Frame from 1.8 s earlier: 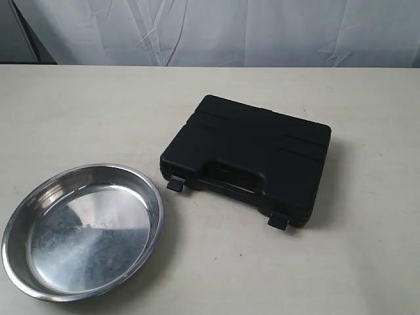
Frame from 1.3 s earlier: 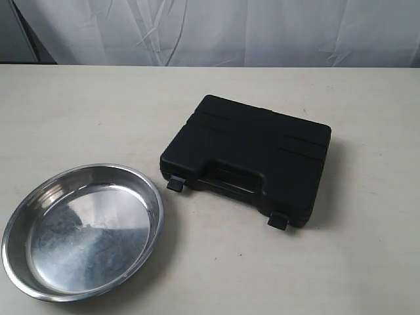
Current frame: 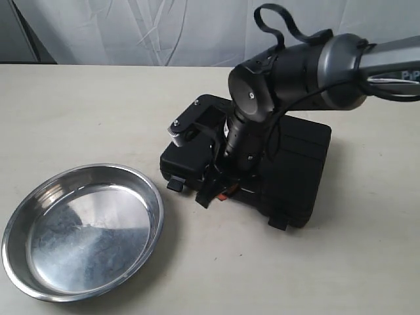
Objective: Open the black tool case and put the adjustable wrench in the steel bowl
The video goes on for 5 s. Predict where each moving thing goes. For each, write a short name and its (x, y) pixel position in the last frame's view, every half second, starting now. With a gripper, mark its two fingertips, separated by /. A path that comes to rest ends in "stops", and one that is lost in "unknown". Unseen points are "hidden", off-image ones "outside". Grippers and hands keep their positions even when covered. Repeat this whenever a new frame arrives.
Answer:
black tool case: (247, 161) (248, 163) (255, 168) (263, 175) (263, 180) (262, 180) (262, 181) (260, 184) (260, 186) (258, 191) (257, 194)
robot's right gripper: (217, 195)/(235, 174) (227, 201)/(233, 191) (233, 205)/(239, 195) (230, 203)/(237, 195) (225, 212)/(232, 204) (224, 211)/(231, 203) (224, 211)/(231, 203) (219, 222)/(226, 215) (219, 223)/(226, 216) (217, 214)/(224, 206) (211, 229)/(220, 221)

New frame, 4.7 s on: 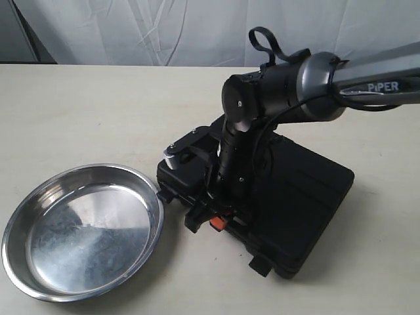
black tool case: (257, 194) (257, 194) (256, 194) (256, 193) (256, 188) (300, 177) (320, 162) (355, 153) (371, 161) (387, 171) (400, 180)
adjustable wrench with black handle: hidden hidden hidden hidden hidden (291, 190) (304, 185) (338, 175) (358, 179) (367, 178) (376, 177)
robot's right gripper: (215, 227)/(222, 220) (209, 230)/(220, 221) (212, 228)/(220, 221) (210, 218)/(218, 210) (215, 192)/(223, 184) (292, 118)/(300, 110) (330, 89)/(338, 82) (390, 73)/(400, 67) outside outside outside

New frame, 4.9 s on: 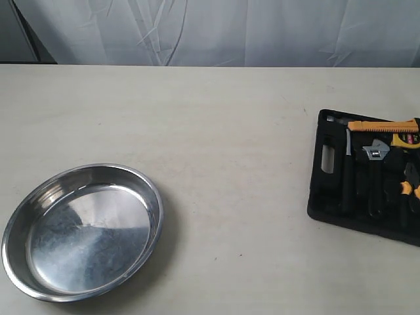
adjustable wrench with black handle: (376, 177) (376, 177) (376, 177) (376, 177) (376, 177) (376, 177) (376, 177) (376, 177) (376, 177) (354, 160) (278, 157)
robot's right gripper: outside outside (400, 140)/(400, 140) (393, 180)/(393, 180) outside (374, 143)/(374, 143) (367, 164)/(397, 174) (369, 164)/(393, 173) (375, 173)/(390, 178) (382, 157)/(397, 161) (205, 130)/(218, 129)

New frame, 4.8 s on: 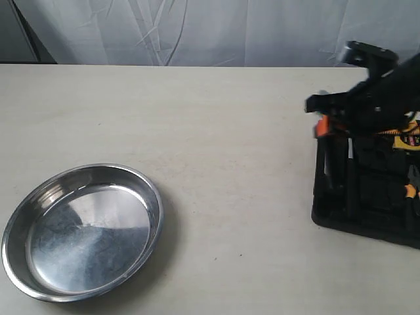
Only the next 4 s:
adjustable wrench with black handle: (330, 140) (201, 182) (97, 219) (97, 237) (94, 234) stops
robot's right gripper: (327, 131)/(341, 134) (78, 150)/(94, 146) (83, 212)/(98, 207) (84, 214)/(108, 204) (95, 146)/(96, 145) (166, 125)/(166, 125) (183, 96)/(183, 95) (415, 132)/(416, 131) outside

